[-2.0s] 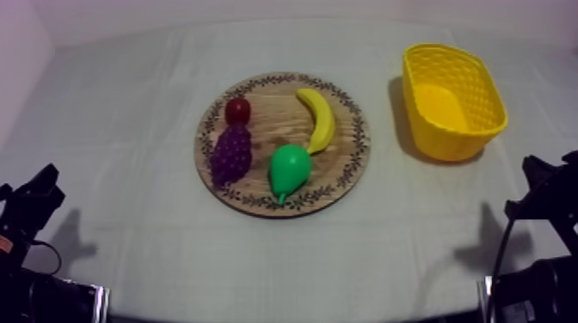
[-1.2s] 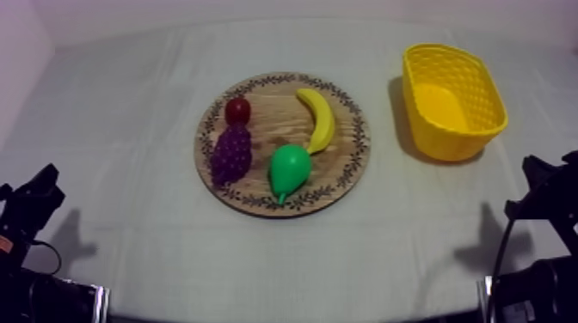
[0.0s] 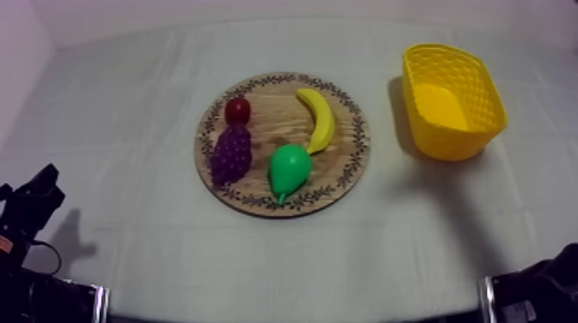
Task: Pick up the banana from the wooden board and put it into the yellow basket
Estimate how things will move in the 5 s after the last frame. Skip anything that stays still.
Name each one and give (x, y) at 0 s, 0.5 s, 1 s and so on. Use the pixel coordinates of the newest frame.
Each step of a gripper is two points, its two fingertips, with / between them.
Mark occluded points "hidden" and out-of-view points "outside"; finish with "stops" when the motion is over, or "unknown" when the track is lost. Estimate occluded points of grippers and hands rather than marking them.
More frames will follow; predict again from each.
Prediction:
robot's right gripper: outside outside (303, 42)/(304, 42) (308, 59)/(309, 59) (317, 76)/(318, 76) (291, 76)/(347, 70) (290, 78)/(353, 71) (289, 101)/(346, 93) (293, 114)/(346, 105) (299, 119)/(338, 111) (311, 121)/(334, 115)

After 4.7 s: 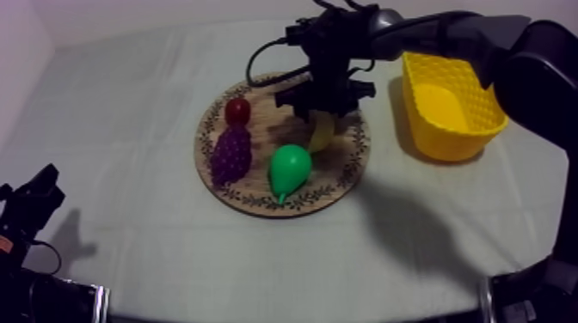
yellow banana: (321, 119) (319, 123) (318, 127) (335, 60) (408, 16) (465, 30) (464, 61) (452, 84) (450, 87) (453, 100) (452, 105)
green pear: (290, 170) (284, 169) (278, 169) (272, 168) (286, 170) (291, 171) (285, 169) (288, 171) stops
robot's right gripper: (304, 121)/(337, 114) (312, 122)/(332, 116) (308, 125)/(328, 119) (322, 56)/(344, 51) (397, 7)/(420, 6) (457, 29)/(478, 30) (453, 62)/(473, 62) (439, 85)/(459, 85) (437, 86)/(457, 87) (432, 90)/(464, 90) (440, 84)/(466, 84)

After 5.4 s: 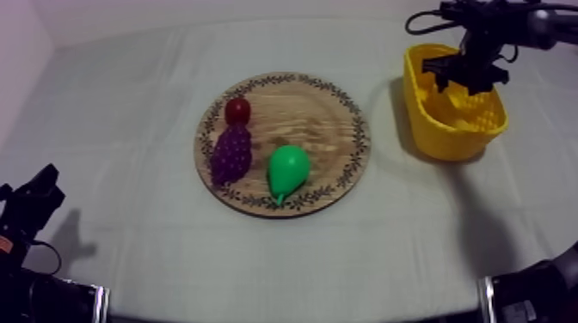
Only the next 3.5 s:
robot's right gripper: (433, 91)/(466, 92) (452, 57)/(474, 57) (503, 31)/(507, 32) (520, 107)/(521, 107) (510, 166)/(511, 166) (512, 165)/(513, 165) (528, 164)/(529, 164) (529, 165)/(530, 164)

